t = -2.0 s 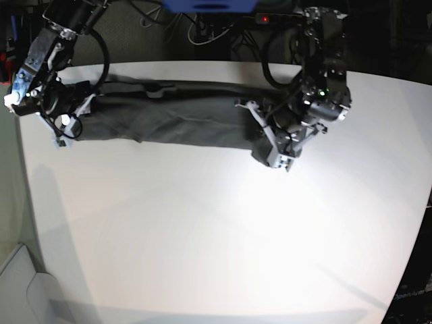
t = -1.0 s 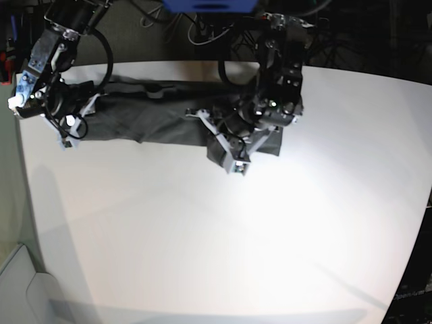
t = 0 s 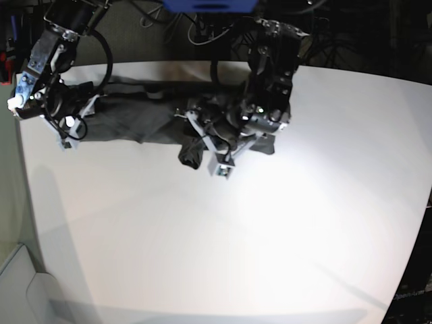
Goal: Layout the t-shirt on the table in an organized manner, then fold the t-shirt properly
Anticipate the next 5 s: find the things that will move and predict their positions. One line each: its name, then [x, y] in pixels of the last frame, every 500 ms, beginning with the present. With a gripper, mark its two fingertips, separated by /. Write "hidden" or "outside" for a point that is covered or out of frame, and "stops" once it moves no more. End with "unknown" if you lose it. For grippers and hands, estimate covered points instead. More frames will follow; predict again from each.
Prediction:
dark grey t-shirt: [169, 117] [170, 118] [173, 118] [173, 119] [173, 119] [174, 119] [175, 119] [176, 119] [179, 122] [183, 127] [185, 128]
robot's left gripper: [214, 138]/[188, 131] [202, 149]/[173, 141] [277, 149]/[250, 147] [287, 134]/[259, 137] [267, 135]/[245, 137] [265, 132]/[257, 133] [268, 132]/[260, 133] [268, 133]/[261, 133] [276, 138]/[254, 139] [277, 151]/[253, 151] [326, 134]/[305, 140]
robot's right gripper: [99, 104]/[83, 107] [100, 103]/[85, 106] [101, 106]/[85, 109] [100, 110]/[85, 113] [92, 128]/[75, 131] [89, 130]/[68, 130] [90, 126]/[70, 125] [97, 119]/[78, 118] [97, 117]/[94, 117] [94, 145]/[91, 145] [93, 150]/[90, 151]

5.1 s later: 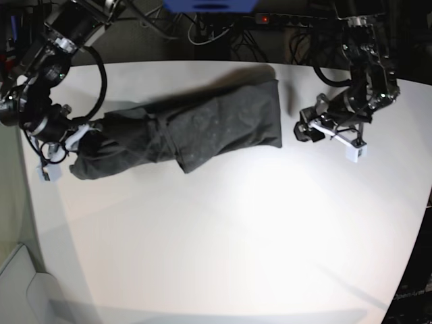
dark grey t-shirt: [185, 128] [196, 131] [204, 132] [210, 130] [220, 128] [225, 127] [225, 127] [227, 126] stops
robot's left gripper: [320, 131]/[300, 138] [313, 130]/[300, 139] [306, 124]/[305, 124] [277, 129]/[277, 129] [264, 134]/[264, 134] [266, 135]/[266, 135] [268, 133]/[268, 134] [307, 133]/[307, 133] [318, 126]/[318, 126] [344, 119]/[344, 119] [345, 109]/[344, 109]
robot's right gripper: [95, 150]/[92, 150] [119, 163]/[116, 163] [142, 162]/[138, 164] [162, 161]/[159, 163] [208, 140]/[205, 142] [246, 131]/[243, 133] [233, 130]/[231, 132] [234, 128]/[231, 131] [264, 117]/[251, 136] [243, 126]/[229, 139] [266, 127]/[262, 131]

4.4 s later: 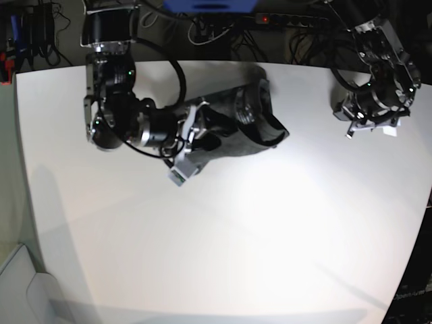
dark grey t-shirt: [227, 124] [228, 124] [229, 124] [229, 124] [229, 124] [226, 125] [219, 129] [206, 133] [208, 138] [209, 141] [202, 146]
robot's left gripper: [340, 118]/[340, 118] [344, 112]/[344, 112] [344, 102]/[344, 102] [345, 104]/[345, 104] [329, 125]/[324, 135] [284, 123]/[264, 140] [275, 122]/[252, 136] [244, 137]/[232, 141] [240, 151]/[234, 151] [241, 185]/[237, 181] [199, 179]/[199, 172]
robot's right gripper: [234, 129]/[220, 141] [265, 128]/[261, 133] [281, 130]/[277, 133] [279, 136]/[275, 138] [267, 158]/[263, 163] [202, 164]/[192, 171] [158, 173]/[148, 179] [124, 181]/[114, 185] [83, 176]/[72, 177] [77, 163]/[67, 163] [70, 163]/[60, 163]

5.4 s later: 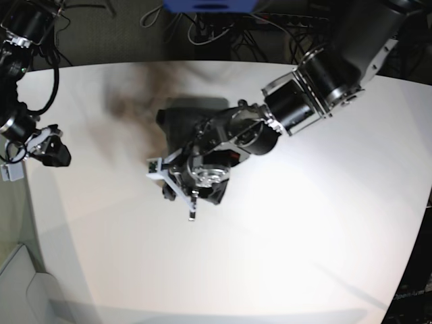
robot's left gripper: [188, 181]/[188, 175] [175, 181]/[176, 175] [172, 203]/[179, 174] [179, 230]/[184, 198] [215, 220]/[216, 189] [215, 234]/[212, 202] [289, 242]/[275, 219] [317, 106]/[317, 106] [299, 38]/[299, 38] outside outside
robot's right gripper: [70, 162]/[60, 163] [71, 162]/[61, 162] [72, 162]/[61, 162] [72, 161]/[62, 162] [75, 158]/[65, 158] [76, 158]/[65, 158] [71, 137]/[65, 138] [53, 69]/[52, 69] [63, 23]/[61, 23] outside outside

